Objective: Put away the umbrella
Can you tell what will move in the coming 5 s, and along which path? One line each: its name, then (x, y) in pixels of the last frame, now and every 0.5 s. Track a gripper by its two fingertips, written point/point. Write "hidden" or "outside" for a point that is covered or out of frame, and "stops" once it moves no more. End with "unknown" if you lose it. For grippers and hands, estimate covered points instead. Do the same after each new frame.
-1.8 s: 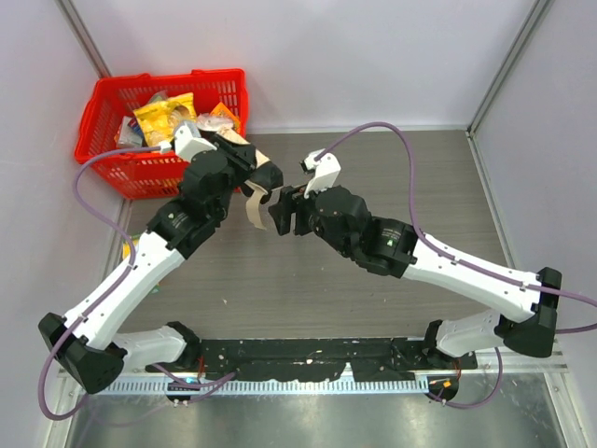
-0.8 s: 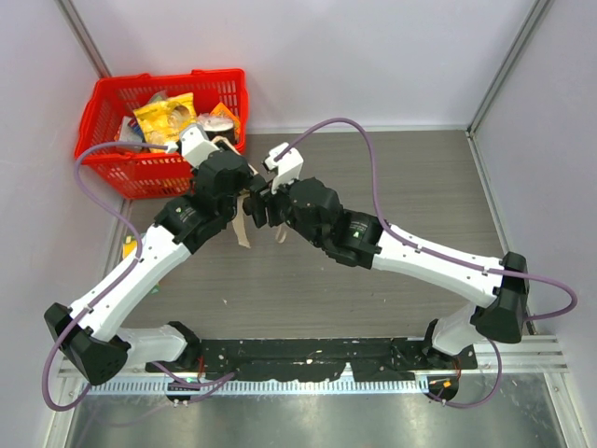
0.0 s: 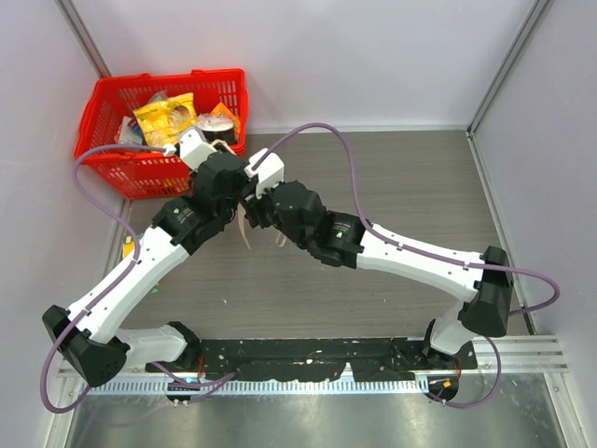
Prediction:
beige and black folding umbrella: (247, 184) (247, 185) (255, 189) (263, 193) (270, 195) (275, 208) (275, 217) (272, 205) (268, 186) (264, 166) (272, 159)
robot's left gripper: (232, 169)/(243, 161) (233, 169)/(243, 161) (233, 169)/(243, 161) (236, 169)/(246, 162) (252, 177)/(260, 171) (261, 186)/(269, 184) (262, 198)/(269, 200) (241, 165)/(247, 162) (241, 158)/(244, 154) (240, 149)/(239, 144) (252, 143)/(247, 136)
robot's right gripper: (242, 200)/(257, 188) (249, 189)/(258, 184) (243, 192)/(256, 184) (255, 184)/(255, 184) (284, 183)/(284, 183) (290, 195)/(290, 195) (299, 213)/(299, 213) (311, 217)/(314, 217) (278, 222)/(292, 209) (269, 203)/(274, 196) (246, 211)/(246, 211)

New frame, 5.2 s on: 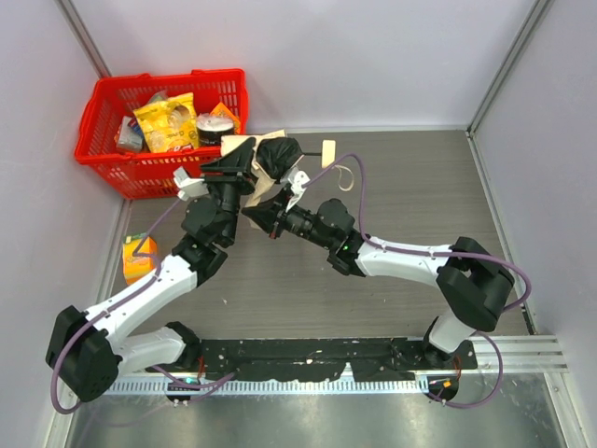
beige and black folding umbrella: (276, 158) (280, 162) (284, 161) (285, 141) (287, 134) (284, 137) (286, 137) (288, 138) (291, 161) (296, 203) (290, 234)
robot's left gripper: (256, 145)/(251, 138) (262, 151)/(257, 143) (269, 151)/(263, 142) (272, 125)/(264, 117) (274, 116)/(267, 111) (270, 118)/(262, 114) (273, 119)/(264, 114) (278, 121)/(269, 116) (276, 132)/(266, 127) (286, 191)/(285, 180) (276, 224)/(281, 214)
robot's right gripper: (243, 210)/(243, 210) (245, 230)/(245, 230) (255, 204)/(256, 203) (284, 248)/(305, 238) (310, 220)/(314, 243) (294, 193)/(291, 220) (279, 193)/(277, 219) (275, 197)/(274, 207) (283, 186)/(283, 186) (293, 167)/(293, 167) (290, 202)/(290, 202)

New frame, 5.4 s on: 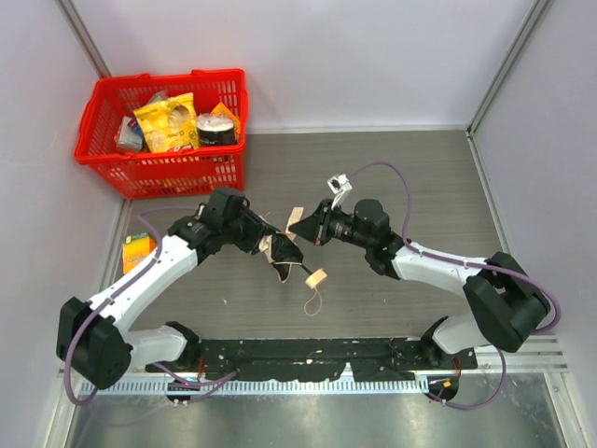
beige and black folding umbrella: (285, 252) (285, 259) (274, 270) (273, 276) (267, 278) (264, 277) (261, 275) (260, 274) (263, 266) (261, 255) (260, 247)
robot's left gripper: (270, 241)/(276, 232) (273, 250)/(280, 242) (262, 264)/(271, 258) (263, 271)/(272, 264) (258, 271)/(268, 265) (249, 269)/(259, 264) (248, 269)/(258, 264) (241, 270)/(250, 265) (247, 270)/(256, 264) (247, 235)/(254, 228) (246, 227)/(253, 219)
robot's right gripper: (291, 226)/(291, 226) (286, 243)/(286, 243) (274, 265)/(274, 265) (274, 268)/(274, 268) (270, 274)/(270, 274) (261, 273)/(261, 273) (258, 271)/(258, 271) (251, 276)/(251, 276) (262, 276)/(262, 276) (294, 240)/(306, 235) (276, 227)/(299, 217)

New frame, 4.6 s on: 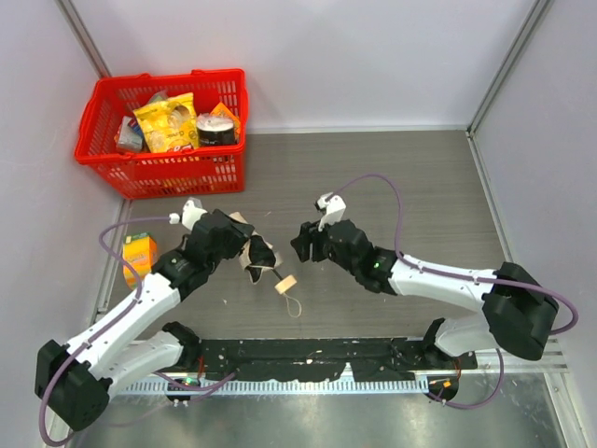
beige and black folding umbrella: (259, 252) (260, 246) (260, 244) (261, 240) (263, 232) (266, 230) (270, 228) (272, 228) (278, 230) (284, 232) (285, 232)
robot's left gripper: (245, 235)/(251, 226) (246, 229)/(253, 220) (246, 227)/(252, 218) (248, 220)/(252, 212) (254, 209)/(256, 201) (257, 208)/(259, 201) (265, 202)/(266, 197) (266, 205)/(264, 195) (268, 204)/(267, 195) (281, 209)/(282, 202) (283, 208)/(284, 205)
robot's right gripper: (293, 240)/(311, 234) (269, 230)/(290, 219) (246, 240)/(268, 227) (247, 240)/(264, 232) (253, 230)/(260, 228) (256, 229)/(261, 228) (256, 229)/(258, 229) (259, 230)/(261, 230) (269, 232)/(271, 232) (273, 237)/(276, 236) (274, 237)/(277, 235)

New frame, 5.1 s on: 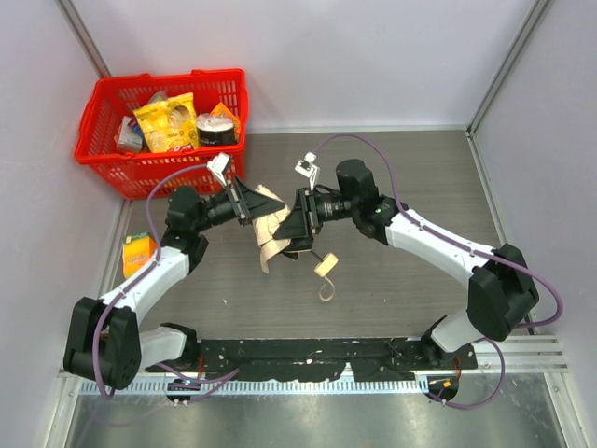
beige and black folding umbrella: (285, 231) (285, 210) (282, 196) (275, 186) (270, 178) (269, 171) (269, 165) (271, 162) (272, 159) (279, 153) (287, 145)
robot's left gripper: (283, 208)/(284, 205) (272, 186)/(273, 183) (262, 162)/(263, 159) (244, 150)/(247, 147) (231, 146)/(231, 141) (229, 145)/(226, 139) (227, 143)/(223, 137) (239, 145)/(234, 139) (242, 143)/(235, 137) (251, 110)/(243, 105) (258, 109)/(251, 104)
robot's right gripper: (274, 237)/(277, 235) (277, 219)/(290, 214) (297, 207)/(314, 202) (319, 198)/(345, 186) (257, 222)/(276, 211) (253, 213)/(258, 209) (245, 210)/(245, 210) (236, 230)/(236, 230) (252, 226)/(259, 221) (303, 252)/(321, 251) (294, 215)/(294, 234)

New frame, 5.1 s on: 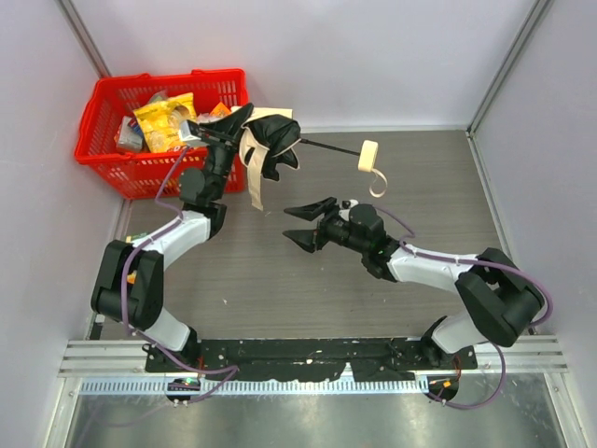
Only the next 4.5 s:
beige and black folding umbrella: (289, 144) (294, 146) (297, 148) (296, 149) (296, 150) (299, 167) (305, 201) (308, 237) (301, 254) (295, 269)
robot's left gripper: (258, 109)/(251, 104) (266, 111)/(259, 106) (267, 111)/(260, 107) (269, 113)/(262, 108) (269, 113)/(261, 108) (273, 125)/(265, 119) (290, 169)/(284, 162) (290, 205)/(290, 196) (284, 222)/(287, 213) (282, 249)/(287, 240)
robot's right gripper: (285, 211)/(284, 231) (268, 192)/(264, 212) (265, 205)/(262, 226) (265, 199)/(261, 220) (260, 195)/(257, 206) (258, 181)/(258, 181) (287, 168)/(286, 168) (300, 181)/(300, 181) (293, 202)/(294, 202) (274, 244)/(274, 244)

